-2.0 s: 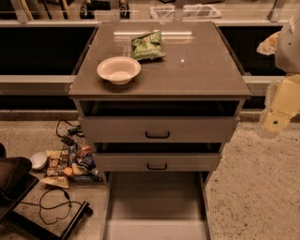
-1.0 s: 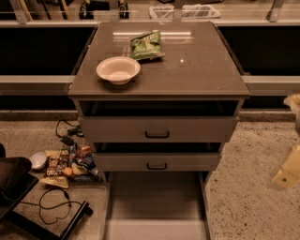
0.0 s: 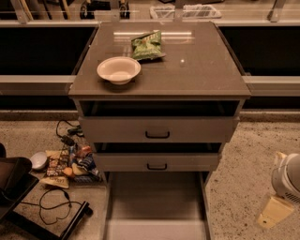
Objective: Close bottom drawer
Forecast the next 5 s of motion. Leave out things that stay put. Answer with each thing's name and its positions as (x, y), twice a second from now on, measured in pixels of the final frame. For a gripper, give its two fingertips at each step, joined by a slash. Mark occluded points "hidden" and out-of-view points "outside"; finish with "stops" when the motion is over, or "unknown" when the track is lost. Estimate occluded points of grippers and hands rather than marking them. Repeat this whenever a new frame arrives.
robot gripper with yellow fingers: (277, 154)/(260, 225) (264, 163)/(246, 229) (243, 183)/(226, 236) (225, 201)/(209, 238) (217, 211)/(201, 238) (217, 211)/(201, 238) outside outside outside outside outside

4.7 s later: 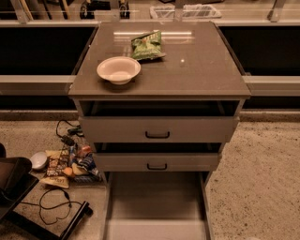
grey bottom drawer: (156, 211) (156, 209) (156, 208) (156, 206) (156, 203) (156, 201) (156, 199) (156, 198) (156, 198) (156, 196) (156, 192)
robot gripper with yellow fingers: outside outside outside outside (186, 238)/(187, 238) (180, 232)/(182, 236) (176, 227)/(178, 231) (174, 225)/(176, 229) (174, 226)/(175, 229) (174, 222)/(176, 232) (178, 208)/(181, 238)

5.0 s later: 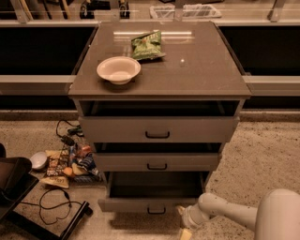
grey bottom drawer: (156, 192) (156, 192) (156, 192) (156, 192) (156, 192) (156, 190) (156, 189) (156, 186) (156, 185) stops
robot gripper with yellow fingers: (178, 208)/(181, 238) (174, 213)/(177, 238) (172, 218)/(175, 236) (170, 223)/(172, 230) (169, 220)/(171, 224) (170, 212)/(171, 215) (171, 206)/(172, 209) (172, 201)/(173, 204) (173, 195)/(174, 199) (174, 191)/(175, 194) (175, 188)/(176, 191)

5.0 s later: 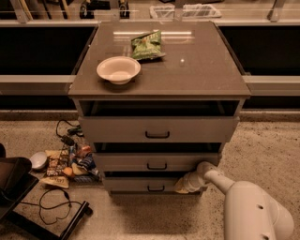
robot gripper with yellow fingers: (175, 188)/(176, 191) (175, 188)/(177, 191) (177, 188)/(178, 191) (180, 187)/(181, 190) (180, 187)/(182, 190) (180, 187)/(181, 190) (180, 187)/(181, 190) (179, 188)/(180, 191) (179, 185)/(182, 201) (180, 182)/(184, 209) (180, 182)/(182, 205)

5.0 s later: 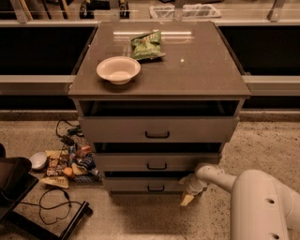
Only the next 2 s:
robot gripper with yellow fingers: (180, 182)/(182, 205) (181, 192)/(182, 200) (189, 199)/(190, 203) (201, 204)/(202, 209) (213, 210)/(214, 215)

